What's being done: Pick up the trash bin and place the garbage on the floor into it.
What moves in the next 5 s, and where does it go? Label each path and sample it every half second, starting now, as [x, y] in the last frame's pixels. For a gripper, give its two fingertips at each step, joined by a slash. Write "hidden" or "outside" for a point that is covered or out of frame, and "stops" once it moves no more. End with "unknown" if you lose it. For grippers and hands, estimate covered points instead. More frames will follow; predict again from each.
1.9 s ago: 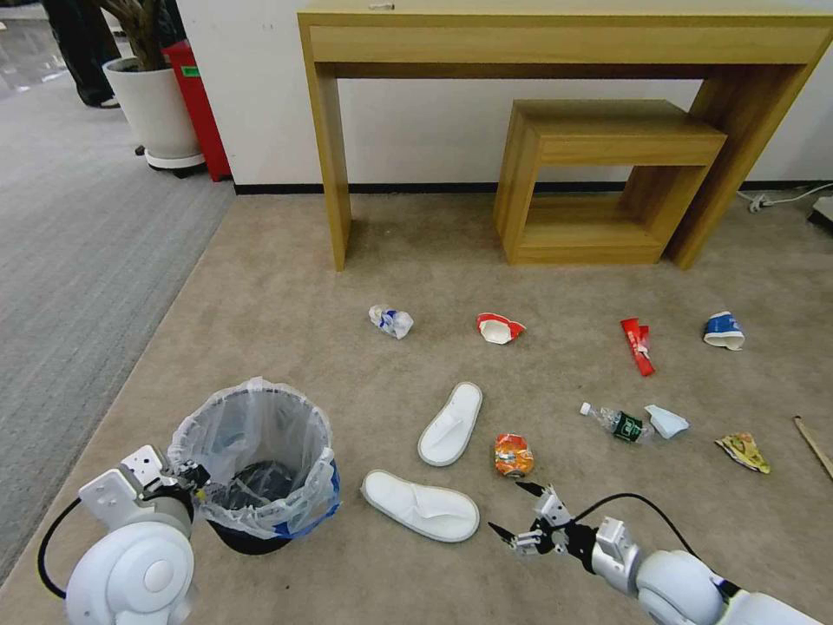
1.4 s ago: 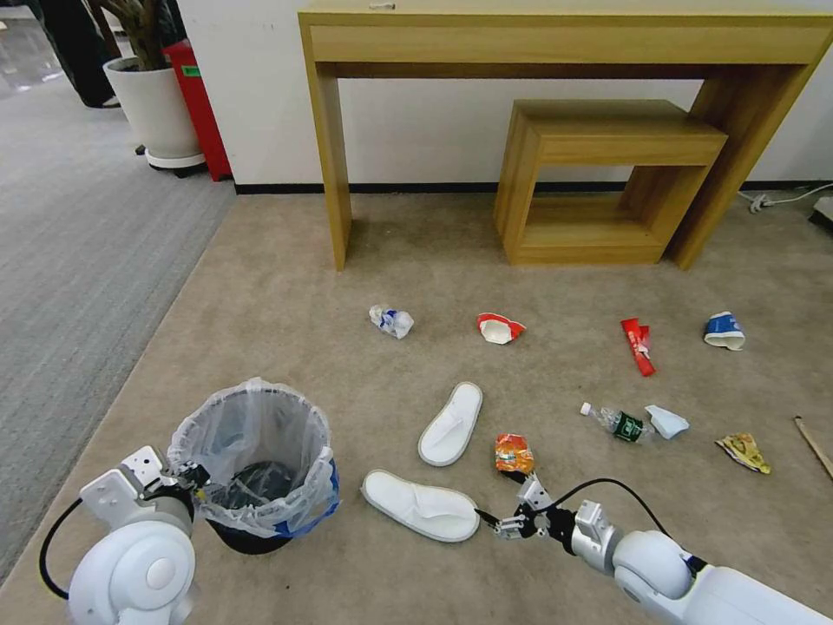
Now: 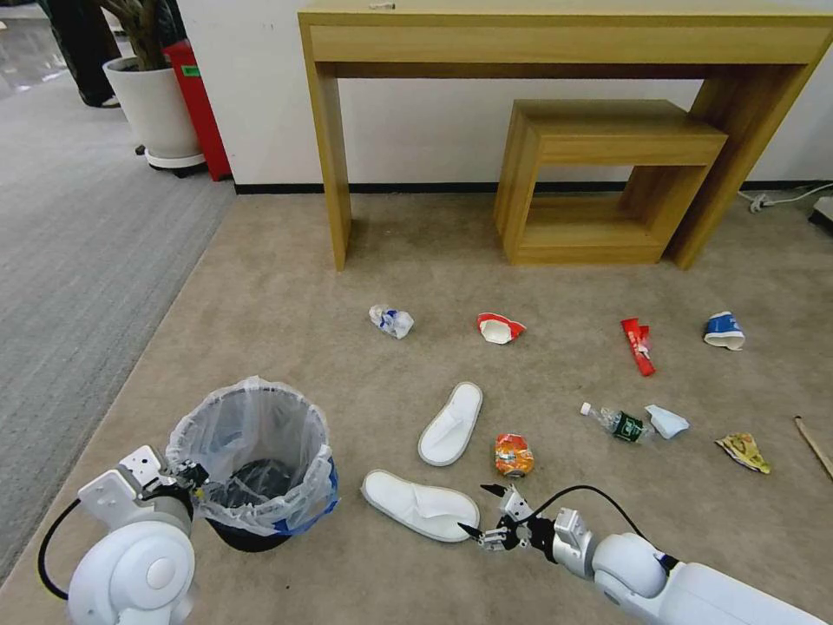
robot's right gripper: [482, 488]/[460, 525] [478, 486]/[456, 523] [477, 481]/[455, 518] [475, 480]/[454, 517] [465, 486]/[447, 525] [459, 489]/[442, 528] [463, 489]/[445, 528] [465, 491]/[448, 529] [462, 488]/[446, 524] [454, 487]/[438, 524] [450, 490]/[436, 527]

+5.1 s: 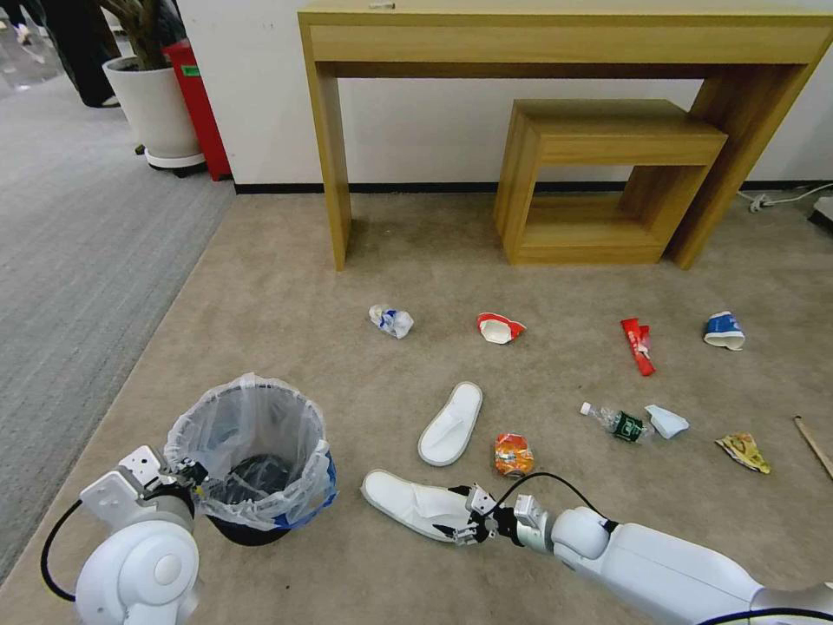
trash bin with plastic liner: [250, 458] [249, 458] [251, 456] [254, 453] [254, 454] [256, 457] [260, 463] [266, 468] [277, 471] [288, 473] [295, 475]
white slipper: [420, 507] [420, 507] [420, 507] [421, 505] [424, 500] [431, 487] [448, 460] [461, 425] [422, 388] [383, 351] [297, 333]
robot's left gripper: [187, 463]/[187, 462] [187, 463]/[188, 462] [188, 461]/[189, 460] [190, 457]/[191, 457] [188, 458]/[189, 457] [194, 461]/[194, 461] [196, 465]/[196, 464] [203, 467]/[204, 466] [213, 466]/[214, 466] [230, 468]/[231, 468] [238, 469]/[239, 468]
robot's right gripper: [450, 492]/[436, 528] [450, 494]/[437, 525] [450, 500]/[442, 521] [448, 506]/[444, 518] [445, 516]/[445, 516] [452, 497]/[452, 497] [467, 480]/[467, 480] [492, 442]/[492, 442] [473, 400]/[473, 400] [423, 382]/[423, 382] [342, 375]/[342, 376]

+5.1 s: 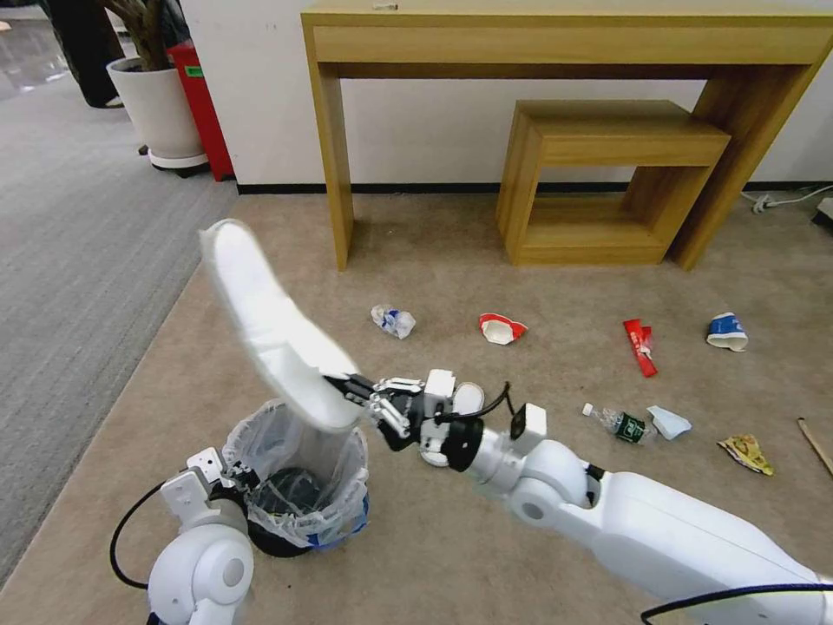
trash bin with plastic liner: [297, 475] [301, 474] [307, 471] [295, 457] [297, 454] [298, 450] [299, 448] [299, 447] [298, 448] [294, 449] [285, 449]
white slipper: [277, 331] [238, 361] [241, 382] [241, 387] [238, 383] [236, 379] [239, 395] [270, 448] [290, 473] [288, 471] [280, 471]
robot's left gripper: [241, 469]/[242, 468] [248, 467]/[249, 467] [256, 465]/[257, 465] [239, 458]/[240, 457] [234, 453]/[235, 452] [238, 451]/[239, 450] [238, 449]/[239, 448] [238, 448]/[238, 447] [237, 449]/[238, 449] [231, 450]/[232, 450] [222, 448]/[223, 447]
robot's right gripper: [328, 379]/[328, 379] [292, 404]/[292, 404] [292, 417]/[292, 417] [291, 423]/[290, 424] [293, 417]/[293, 417] [286, 415]/[286, 415] [283, 417]/[283, 417] [298, 397]/[277, 435] [313, 383]/[280, 443] [345, 329]/[308, 379] [462, 250]/[420, 274]

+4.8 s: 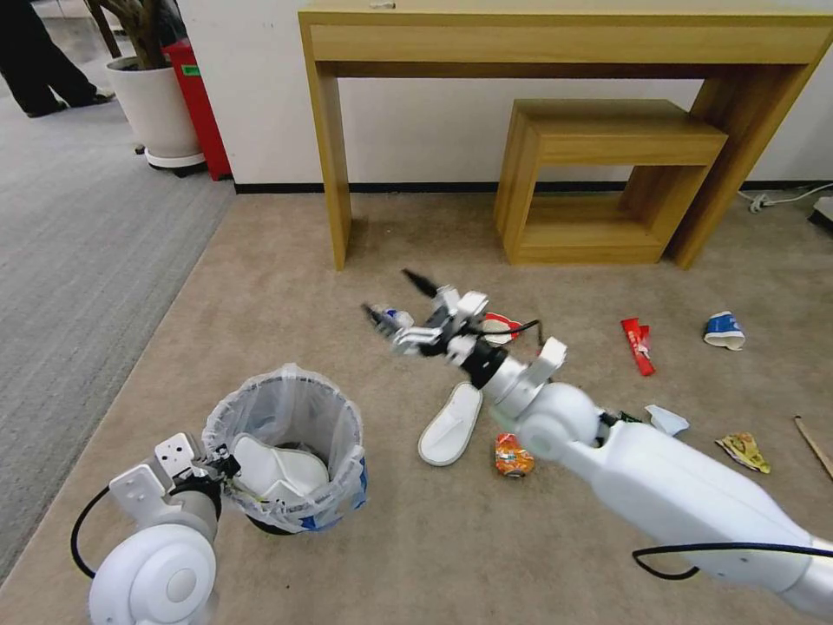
trash bin with plastic liner: [285, 449] [285, 449] [285, 448] [283, 446] [267, 436] [254, 427] [246, 423] stops
white slipper: [280, 471] [279, 471] [279, 470] [276, 468] [260, 458] [248, 451] [241, 447] stops
crushed orange can: [513, 456] [513, 456] [513, 456] [513, 456] [513, 456] [513, 456] [514, 458] [516, 465] [518, 477] [519, 486] [521, 493]
robot's left gripper: [224, 449]/[224, 448] [221, 446]/[222, 446] [223, 446]/[224, 445] [224, 446]/[225, 445] [204, 435]/[204, 435] [179, 423]/[180, 422] stops
robot's right gripper: [409, 272]/[369, 306] [517, 248]/[473, 265] [558, 319]/[513, 330] [579, 342]/[531, 354] [592, 340]/[542, 353] [605, 346]/[555, 360] [609, 355]/[560, 368] [609, 359]/[561, 372] [607, 360]/[560, 373] [605, 365]/[559, 378] [602, 367]/[557, 380]

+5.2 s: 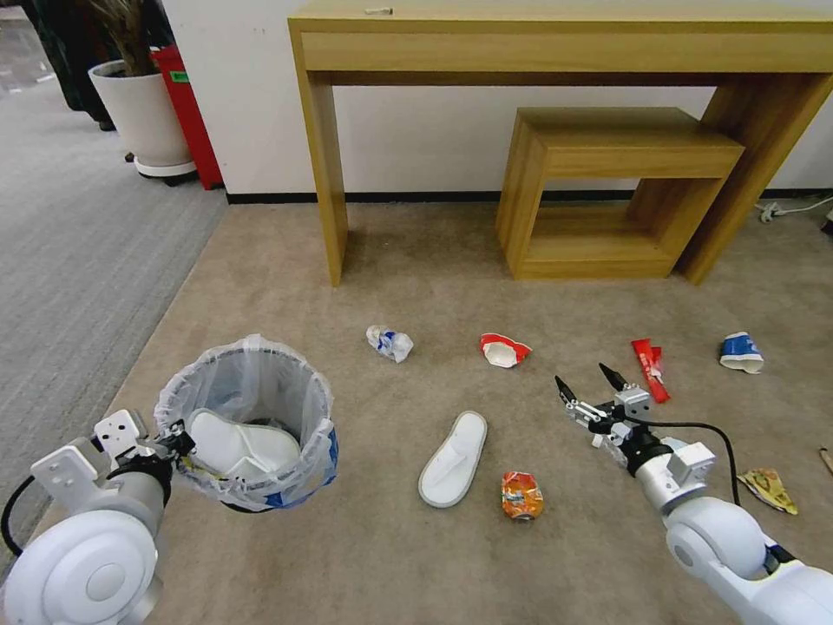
robot's left gripper: [181, 425]/[182, 424] [185, 427]/[186, 427] [188, 428]/[188, 428] [191, 429]/[192, 428] stops
robot's right gripper: [601, 367]/[557, 380] [611, 378]/[561, 392] [610, 420]/[560, 435] [587, 466]/[541, 483] [573, 496]/[530, 513] [569, 521]/[526, 535] [568, 510]/[527, 523] [555, 513]/[515, 530] [558, 508]/[521, 526] [542, 494]/[505, 513] [540, 501]/[503, 522]

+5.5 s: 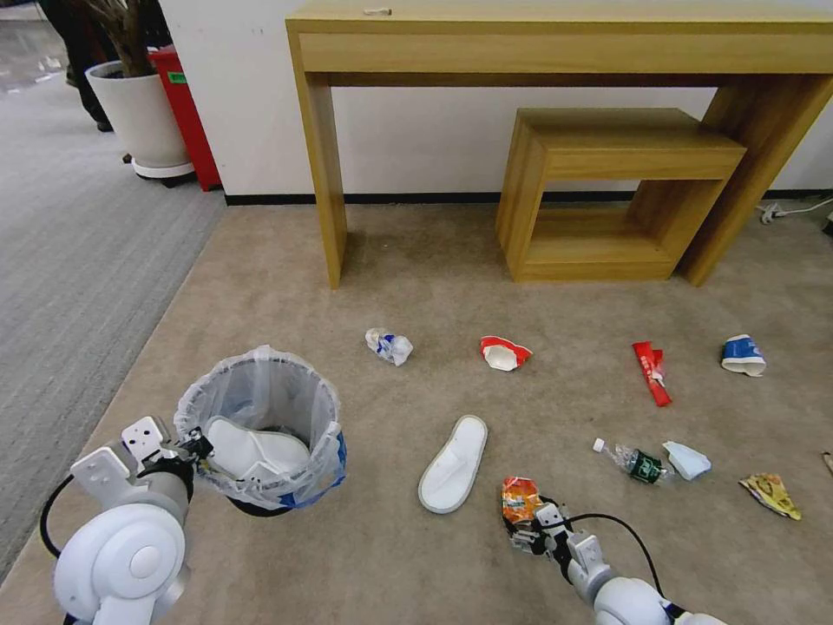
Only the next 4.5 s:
crushed orange can: [523, 501] [522, 501] [522, 501] [524, 501] [528, 498] [539, 498] [551, 504] stops
robot's right gripper: [540, 498]/[503, 519] [536, 500]/[501, 522] [541, 500]/[506, 521] [541, 496]/[507, 517] [533, 498]/[510, 512] [523, 501]/[522, 502] [524, 497]/[523, 497] [534, 493]/[522, 501] [558, 501]/[525, 522] [548, 508]/[515, 529]

